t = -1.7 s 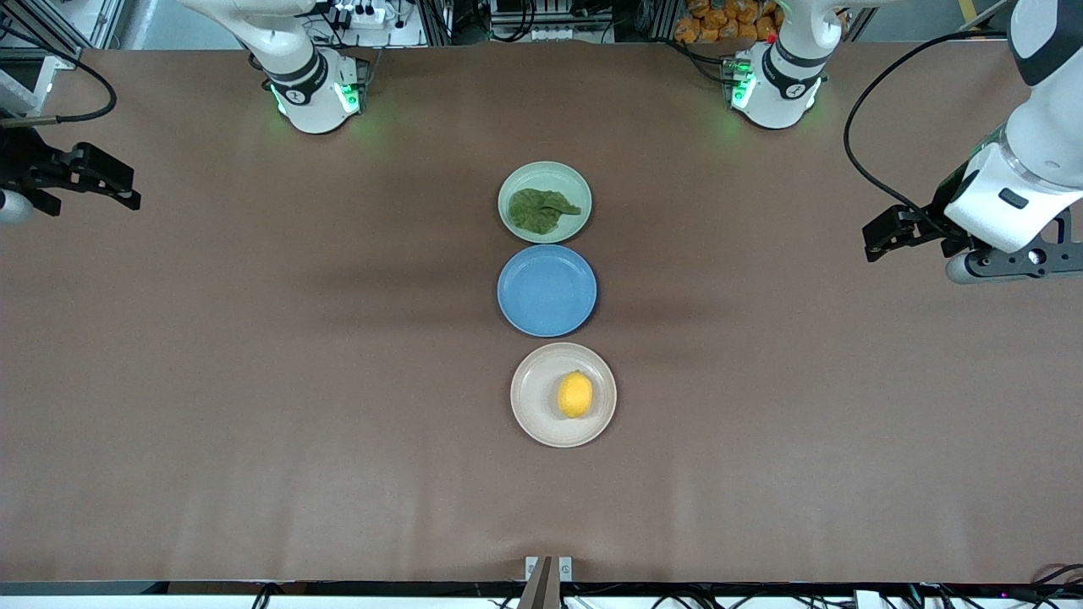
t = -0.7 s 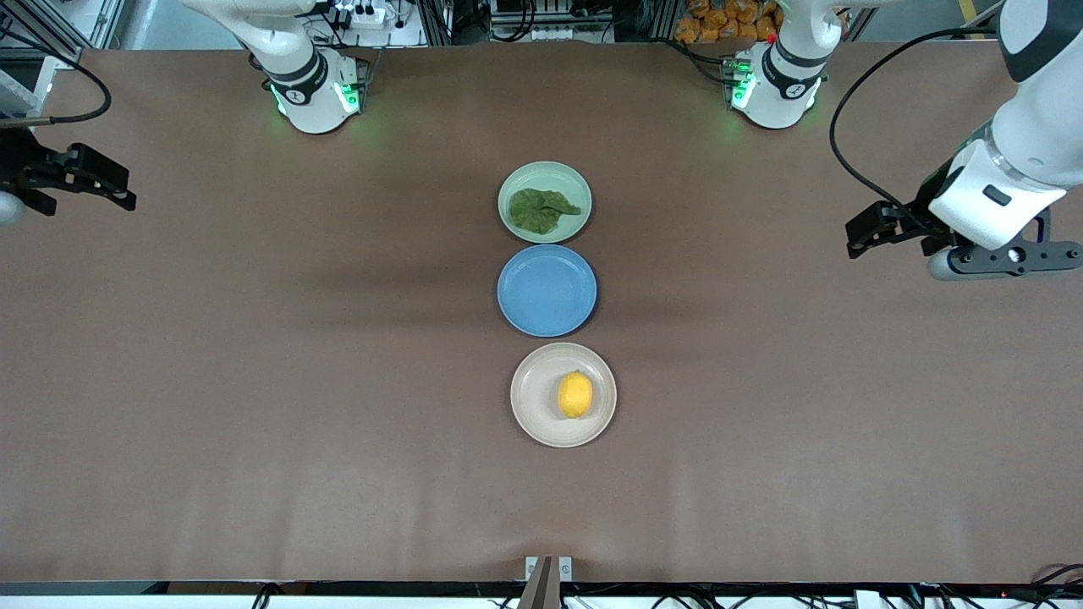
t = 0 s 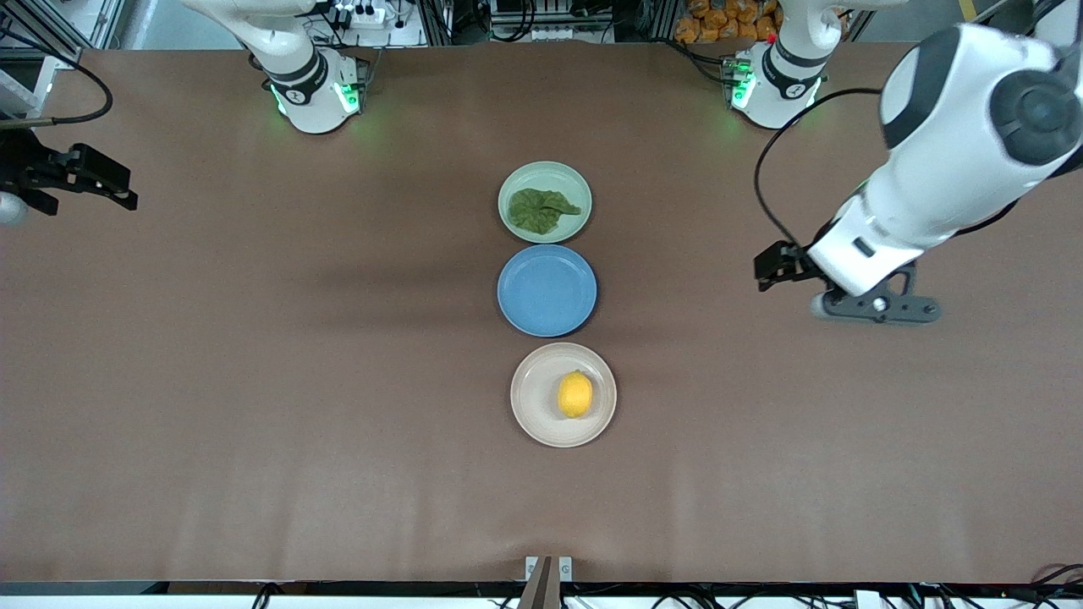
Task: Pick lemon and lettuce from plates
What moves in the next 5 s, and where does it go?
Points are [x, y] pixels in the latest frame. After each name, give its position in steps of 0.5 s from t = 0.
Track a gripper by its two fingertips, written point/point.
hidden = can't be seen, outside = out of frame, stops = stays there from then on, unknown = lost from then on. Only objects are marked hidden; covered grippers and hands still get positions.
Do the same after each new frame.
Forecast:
robot's left gripper: [764, 285]/[827, 290] [709, 331]/[765, 336] [667, 352]/[719, 356] [612, 368]/[662, 373] [587, 377]/[634, 382] [572, 381]/[618, 386] [563, 385]/[608, 390] [555, 387]/[599, 392] [556, 393]/[599, 396] stops
robot's right gripper: [60, 208]/[133, 204] [78, 210]/[150, 204] [134, 206]/[204, 201] [215, 189]/[281, 191] [283, 180]/[344, 187] [361, 174]/[416, 188] [424, 169]/[476, 186] [463, 159]/[512, 176] [504, 166]/[549, 184] [522, 177]/[563, 194] [520, 184]/[558, 201]

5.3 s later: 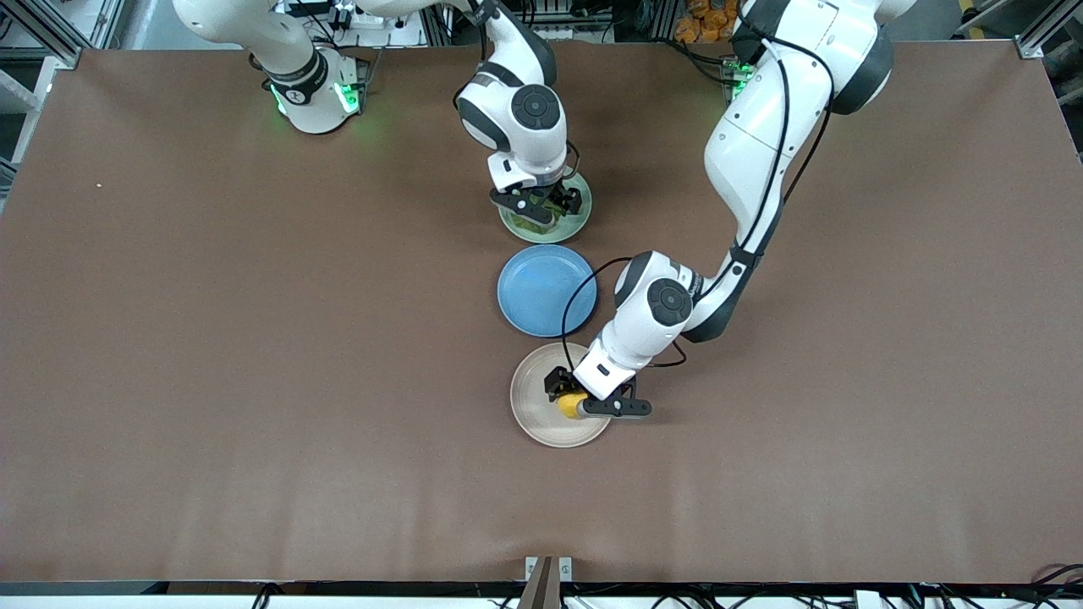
yellow lemon: [575, 394] [575, 396] [581, 397] [605, 395] [658, 393] [711, 391] [767, 388] [790, 379] [791, 372] [790, 366] [789, 361]
green lettuce leaf: [541, 210] [541, 210] [541, 210] [542, 210] [542, 211] [543, 212] [544, 218] [535, 236] [489, 265] [432, 296] [374, 328]
robot's left gripper: [550, 398]/[590, 400] [556, 401]/[584, 402] [559, 402]/[587, 403] [576, 396]/[605, 395] [614, 394]/[644, 390] [691, 397]/[722, 393] [752, 396]/[784, 391] [773, 384]/[803, 381] [766, 371]/[797, 368] [766, 367]/[797, 366] [769, 374]/[815, 373]
robot's right gripper: [526, 195]/[564, 212] [529, 190]/[565, 206] [533, 189]/[569, 206] [535, 193]/[570, 210] [539, 196]/[568, 210] [558, 206]/[559, 207] [562, 212]/[563, 212] [550, 232]/[552, 233] [514, 256]/[516, 256] [459, 284]/[461, 285] [389, 313]/[390, 314]

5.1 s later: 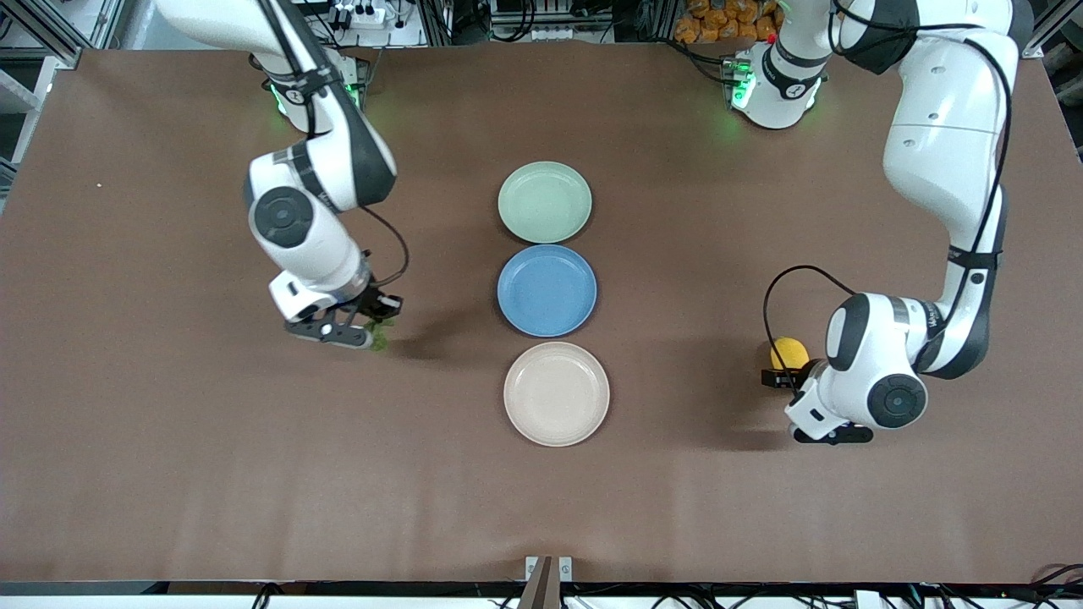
green lettuce leaf: [367, 332] [282, 353] [248, 358] [264, 359] [294, 359] [306, 359] stops
robot's left gripper: [771, 375]/[818, 374] [792, 374]/[843, 372] [817, 365]/[871, 362] [851, 339]/[910, 333] [871, 309]/[934, 299] [882, 252]/[950, 244] [896, 223]/[966, 218] [925, 221]/[993, 217] [916, 223]/[985, 221] stops
robot's right gripper: [378, 317]/[380, 317] [282, 338]/[284, 338] [243, 349]/[248, 349] [219, 352]/[245, 354] [208, 342]/[255, 344] [232, 311]/[278, 310] [229, 290]/[276, 288] [212, 285]/[261, 284] [152, 260]/[209, 259] [91, 221]/[157, 220] [60, 200]/[131, 199]

